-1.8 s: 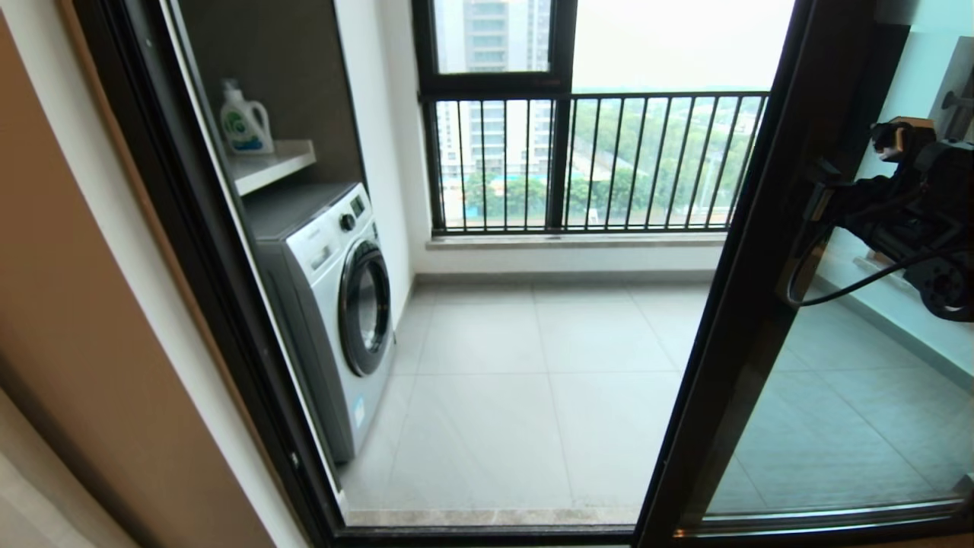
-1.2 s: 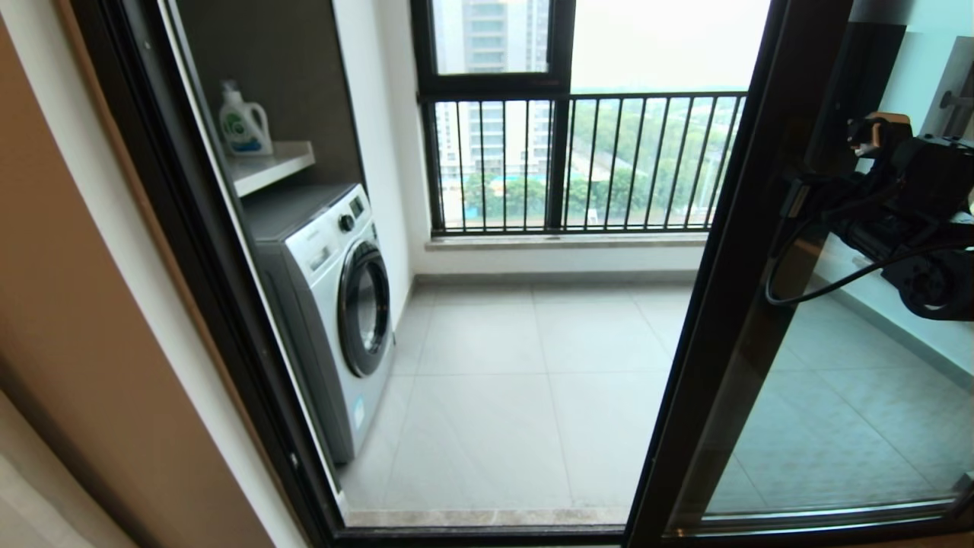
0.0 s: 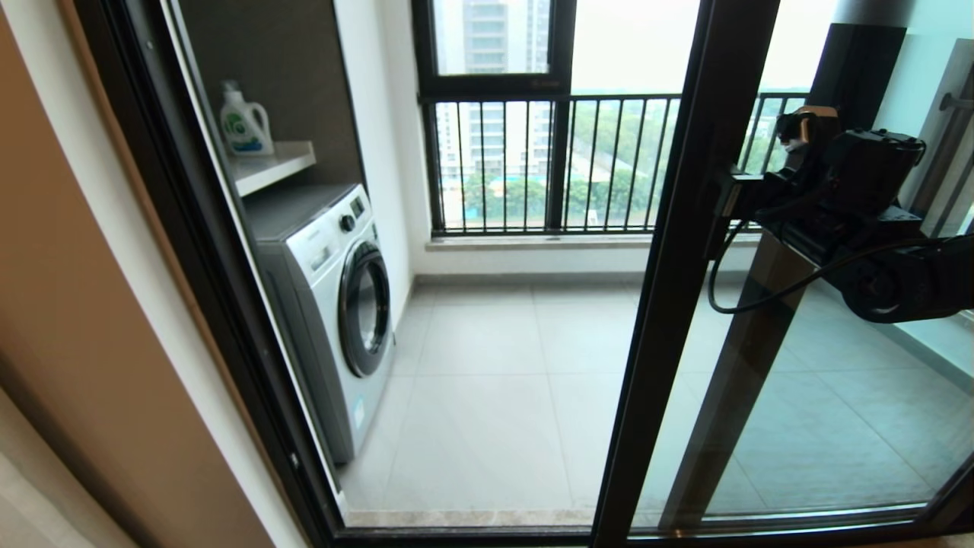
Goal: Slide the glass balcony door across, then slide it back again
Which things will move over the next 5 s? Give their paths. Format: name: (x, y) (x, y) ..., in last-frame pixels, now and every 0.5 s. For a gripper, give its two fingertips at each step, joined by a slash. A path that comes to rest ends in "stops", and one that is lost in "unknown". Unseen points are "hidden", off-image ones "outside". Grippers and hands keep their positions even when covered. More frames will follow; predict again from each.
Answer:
black-framed sliding glass door: (855, 280) (841, 278) (826, 275) (804, 271) (778, 267) (750, 264) (721, 259) (704, 256) stops
robot's right gripper: (696, 165)/(699, 165) (668, 169)/(670, 169) (640, 173)/(643, 172) (605, 172)/(607, 172) (555, 174)/(557, 173) (500, 190)/(502, 189) (514, 190)/(517, 190) (557, 180)/(560, 180) (811, 162)/(815, 162) outside outside

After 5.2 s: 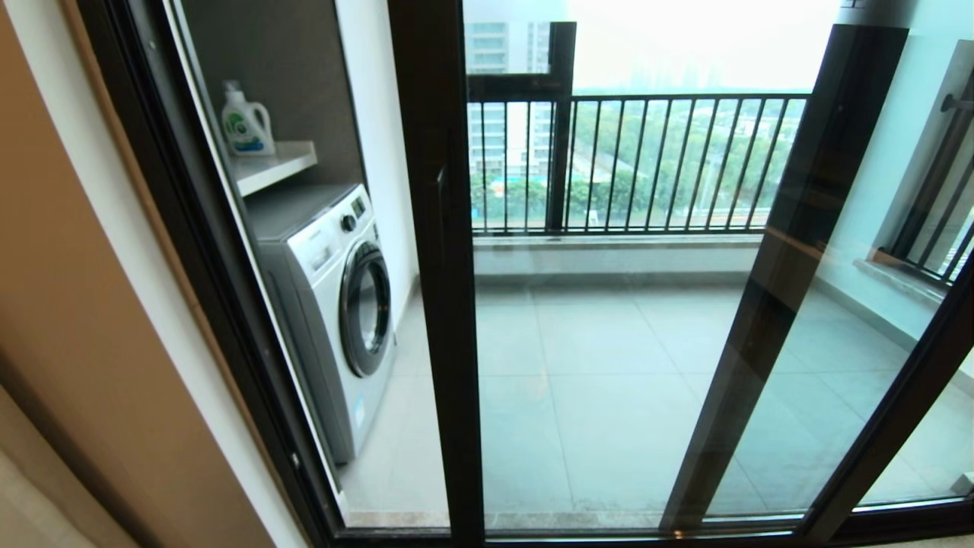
robot's left gripper: outside outside outside outside (84, 328)/(88, 329) (288, 163)/(291, 164) (413, 162)/(415, 162) (475, 172)/(477, 172) (474, 169)/(476, 169) (454, 168)/(456, 168) (437, 168)/(439, 169)

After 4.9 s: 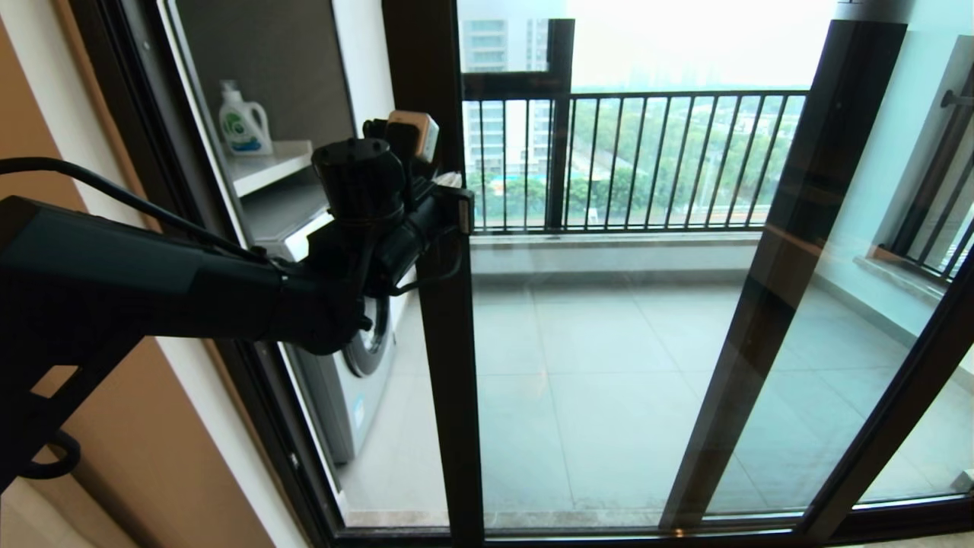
black-framed sliding glass door: (696, 256) (678, 254) (660, 252) (630, 250) (594, 248) (549, 246) (519, 244) stops
robot's left gripper: (444, 170)/(446, 170) (419, 172)/(422, 172) (392, 179)/(394, 179) (342, 189)/(345, 189) (286, 189)/(288, 189) (255, 192)/(257, 192) (252, 178)/(254, 178) (236, 181)/(238, 181) (145, 211)/(148, 211) (151, 235)/(153, 235) (169, 229)/(171, 229)

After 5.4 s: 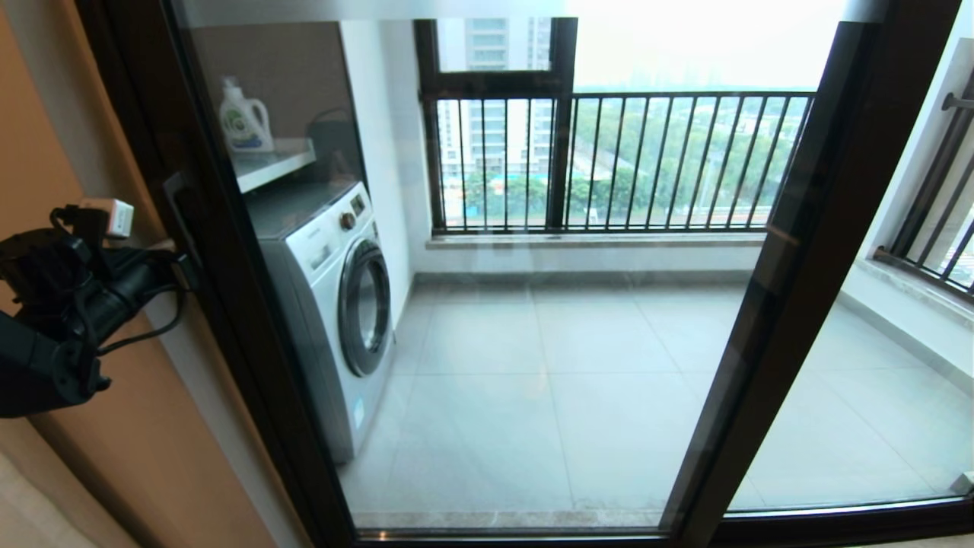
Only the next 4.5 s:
robot's left gripper: (203, 229)/(205, 229) (235, 219)/(237, 219) (250, 201)/(252, 202) (260, 172)/(262, 173) (250, 223)/(252, 223) (135, 267)/(137, 267) outside outside outside outside

